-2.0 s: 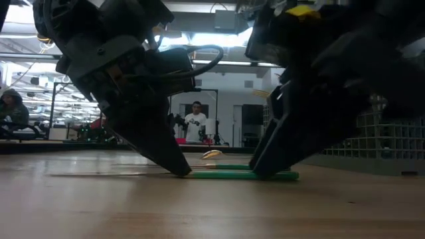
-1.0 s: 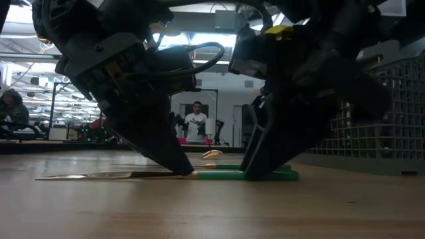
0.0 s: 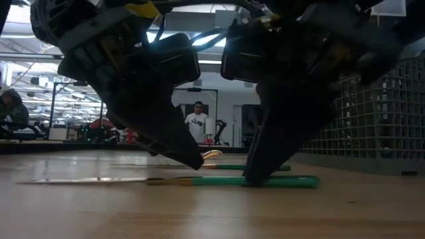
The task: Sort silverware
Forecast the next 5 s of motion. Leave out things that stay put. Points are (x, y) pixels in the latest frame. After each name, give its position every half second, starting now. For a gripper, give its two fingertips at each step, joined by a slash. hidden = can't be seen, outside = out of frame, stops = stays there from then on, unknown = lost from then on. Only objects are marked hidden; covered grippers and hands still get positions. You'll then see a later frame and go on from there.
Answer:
green-handled gold knife: (170, 181) (161, 187) (165, 190) (165, 185) (158, 166) (155, 165) stops
robot's left gripper: (197, 165)/(194, 157) (218, 105)/(212, 90) (155, 74)/(132, 48) (157, 58)/(133, 30) (171, 12)/outside outside (78, 23)/outside (98, 89)/(73, 88) (131, 102)/(103, 92) (135, 140)/(89, 158) (152, 151)/(121, 174)
robot's right gripper: (269, 215)/(264, 214) (259, 194)/(254, 196) (270, 194)/(264, 197) (268, 182)/(261, 188) (246, 155)/(240, 163) (242, 153)/(236, 161) (241, 152)/(236, 160) (241, 151)/(236, 159) stops

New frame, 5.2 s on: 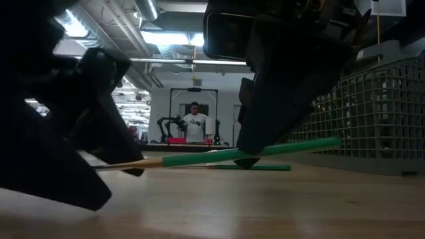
green-handled gold knife: (154, 163) (148, 155) (154, 154) (156, 154) (159, 150) (177, 125) (215, 82) (260, 35) (278, 40) (290, 58) (308, 74)
robot's left gripper: (146, 168)/(117, 194) (142, 185)/(137, 190) (140, 187)/(135, 192) (142, 185)/(136, 190) (146, 180)/(141, 185) (171, 151)/(166, 154) (231, 114)/(231, 116) (262, 37)/(263, 42) (259, 35)/(257, 40) (279, 49)/(277, 53) (309, 51)/(305, 57)
robot's right gripper: (237, 147)/(235, 157) (234, 135)/(231, 148) (241, 129)/(237, 143) (249, 125)/(241, 148) (256, 25)/(244, 65) outside/(273, 2) outside outside outside outside outside

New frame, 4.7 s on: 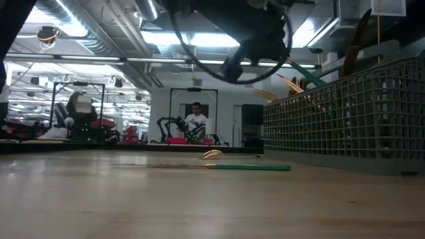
green-handled gold knife: (294, 65) (317, 80) (322, 89) (313, 98) stops
green-handled gold spoon: (230, 155) (230, 155) (230, 155) (230, 155) (230, 155) (230, 155) (226, 155) (223, 154) (224, 149) (217, 113) (230, 57)
robot's left gripper: (289, 54)/(286, 58) (312, 50)/(307, 57) (294, 44)/(292, 53) (230, 67)/(230, 69) (223, 125)/(225, 125) (226, 153)/(229, 154) (215, 160)/(217, 162) (215, 163)/(215, 163) (222, 152)/(223, 152) (215, 122)/(215, 122) (223, 55)/(223, 55)

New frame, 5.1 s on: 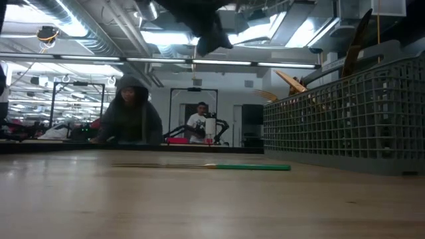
green-handled gold knife: (311, 100) (311, 100) (311, 100) (311, 100) (311, 100) (312, 100) (315, 99) (321, 96) (322, 95) (326, 93) (327, 93)
green-handled gold spoon: (234, 44) (250, 61) (257, 66) (264, 77) (270, 82) (274, 89) (277, 95) (280, 97) (281, 97) (282, 96) (292, 102)
gray plastic cutlery basket: (345, 114) (345, 114) (345, 114) (345, 114) (345, 114) (346, 114) (348, 113) (352, 113) stops
robot's left gripper: (232, 47)/(232, 47) (248, 57)/(248, 57) (259, 63)/(258, 64) (266, 74)/(265, 75) (275, 78)/(274, 79) (270, 92)/(270, 93) (275, 91)/(274, 92) (275, 91)/(275, 91) (277, 88)/(276, 89) stops

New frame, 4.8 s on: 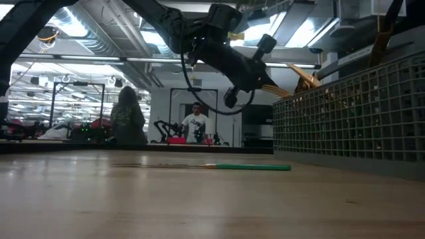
green-handled gold spoon: (284, 96) (303, 110) stops
robot's left gripper: (279, 87)/(278, 88) (278, 90)/(277, 91) (278, 90)/(277, 90) (278, 90)/(277, 90) (278, 90)/(277, 91) (278, 90)/(277, 90) (290, 76)/(280, 87) (293, 26)/(278, 49) outside outside outside
robot's right gripper: outside outside outside/(363, 8) outside/(375, 13) (396, 4)/(375, 16) stops

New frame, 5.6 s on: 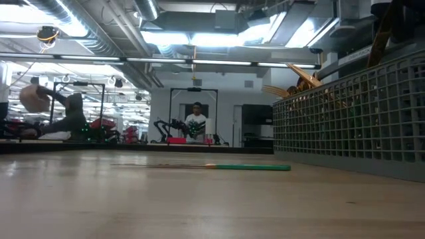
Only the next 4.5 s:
green-handled gold knife: (201, 167) (201, 167) (201, 167) (200, 167) (199, 167) (179, 175) (179, 181) (179, 182) (179, 182) (194, 185)
robot's left gripper: outside (227, 106)/(245, 106) (209, 150)/(217, 153) (204, 169)/(210, 172) (198, 174)/(200, 176) (179, 184)/(178, 185) (182, 182)/(180, 184) (200, 200)/(198, 208) (200, 204)/(200, 204) (220, 194)/(220, 195)
robot's right gripper: (396, 4)/(375, 16) outside/(375, 12) outside outside outside outside (348, 53)/(317, 61) (350, 91)/(319, 93) (328, 135)/(307, 133) (296, 163)/(282, 160)

